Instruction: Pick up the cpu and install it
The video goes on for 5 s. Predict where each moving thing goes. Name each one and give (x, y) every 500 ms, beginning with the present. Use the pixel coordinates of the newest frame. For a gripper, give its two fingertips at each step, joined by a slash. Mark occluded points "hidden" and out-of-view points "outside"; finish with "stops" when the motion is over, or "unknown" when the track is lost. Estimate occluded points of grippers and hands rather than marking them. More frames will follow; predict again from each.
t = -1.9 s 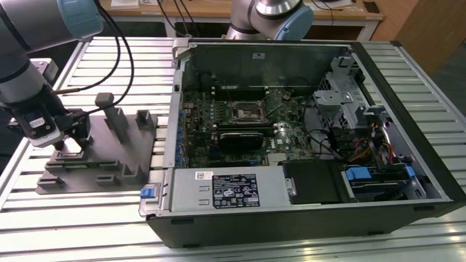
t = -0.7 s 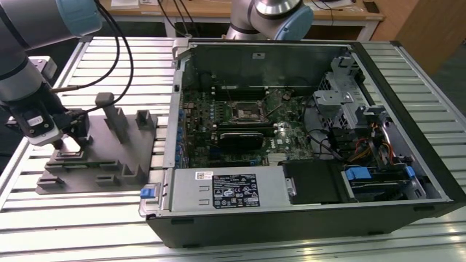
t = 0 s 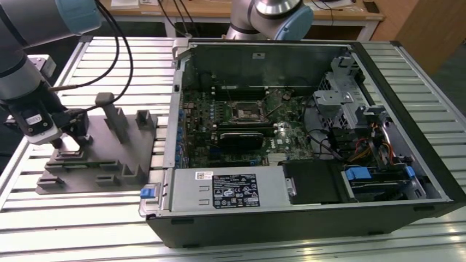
silver square CPU chip: (70, 147) (69, 145) (67, 143) (67, 143) (67, 142) (66, 142) (66, 141) (65, 141) stops
gripper: (84, 146)/(64, 148) (83, 145)/(63, 146) (82, 144)/(62, 145) (82, 143)/(61, 145) (81, 143)/(61, 144) (81, 142)/(60, 144) (81, 142)/(60, 143) (81, 142)/(60, 143) stops

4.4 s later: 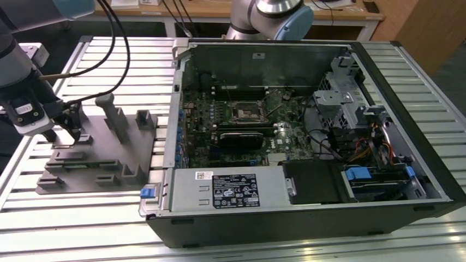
silver square CPU chip: (64, 140) (63, 139) (62, 137) (61, 136) (59, 135) (58, 133) (56, 131) (54, 129) (51, 126) (49, 123) (47, 121)
gripper: (80, 140)/(59, 142) (79, 139)/(58, 141) (78, 138)/(57, 140) (77, 137)/(56, 138) (76, 136)/(55, 137) (74, 134)/(53, 135) (73, 132)/(51, 133) (71, 129)/(49, 131) (69, 127)/(46, 128) (68, 125)/(45, 126) (66, 122)/(43, 124)

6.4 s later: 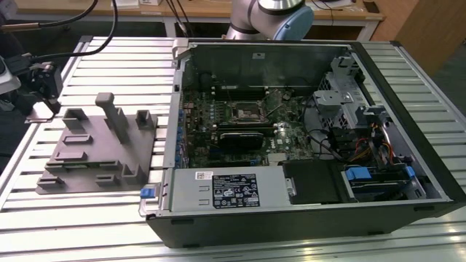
silver square CPU chip: (40, 114) (37, 111) (35, 108) (30, 102) (25, 96) (19, 89) (14, 83) (10, 76) (11, 72) (17, 72) (21, 72)
gripper: (60, 115)/(36, 116) (58, 113)/(34, 114) (56, 110)/(31, 111) (53, 105)/(27, 106) (49, 100)/(23, 101) (44, 93)/(17, 94) (39, 86)/(11, 87) (33, 79)/(4, 80) (36, 78)/(7, 79) (43, 78)/(15, 78) (48, 77)/(19, 78)

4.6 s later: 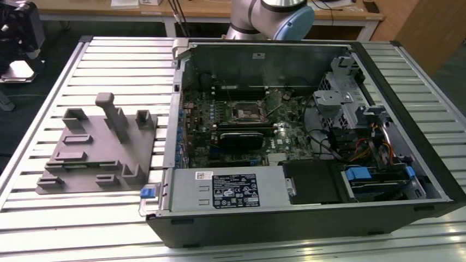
silver square CPU chip: (18, 72) (22, 72) (26, 71) (30, 71) (34, 71) (37, 71) (39, 71) (42, 71) (47, 71) (50, 71) (54, 71)
gripper: (44, 77)/(16, 78) (49, 77)/(20, 78) (53, 77)/(24, 78) (56, 77)/(28, 78) (60, 77)/(31, 78) (62, 77)/(34, 78) (64, 77)/(36, 78) (66, 77)/(38, 78) (70, 77)/(43, 78) (74, 77)/(46, 78) (77, 77)/(49, 78)

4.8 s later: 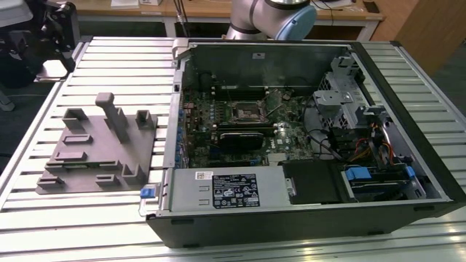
silver square CPU chip: (52, 71) (55, 71) (58, 71) (61, 71) (64, 71) (66, 71) (68, 71) (70, 71) (72, 71) (74, 71) (76, 71)
gripper: (76, 77)/(48, 78) (79, 77)/(51, 78) (82, 77)/(54, 77) (84, 77)/(57, 77) (86, 77)/(59, 77) (88, 77)/(60, 77) (89, 77)/(62, 77) (91, 77)/(64, 77) (93, 77)/(66, 77) (95, 77)/(68, 77) (97, 77)/(70, 77)

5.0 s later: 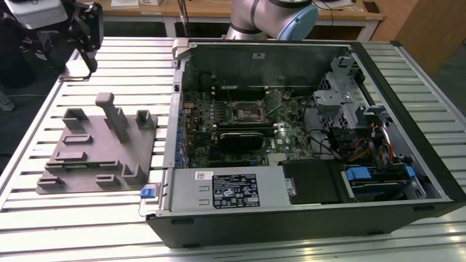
silver square CPU chip: (76, 71) (79, 71) (82, 71) (87, 71) (95, 71) (102, 71) (107, 71) (111, 71) (116, 71) (120, 71) (121, 71)
gripper: (97, 77)/(70, 77) (99, 76)/(72, 77) (102, 76)/(75, 77) (109, 76)/(82, 77) (117, 76)/(90, 77) (126, 76)/(100, 77) (132, 76)/(105, 77) (136, 76)/(109, 77) (138, 76)/(111, 77) stops

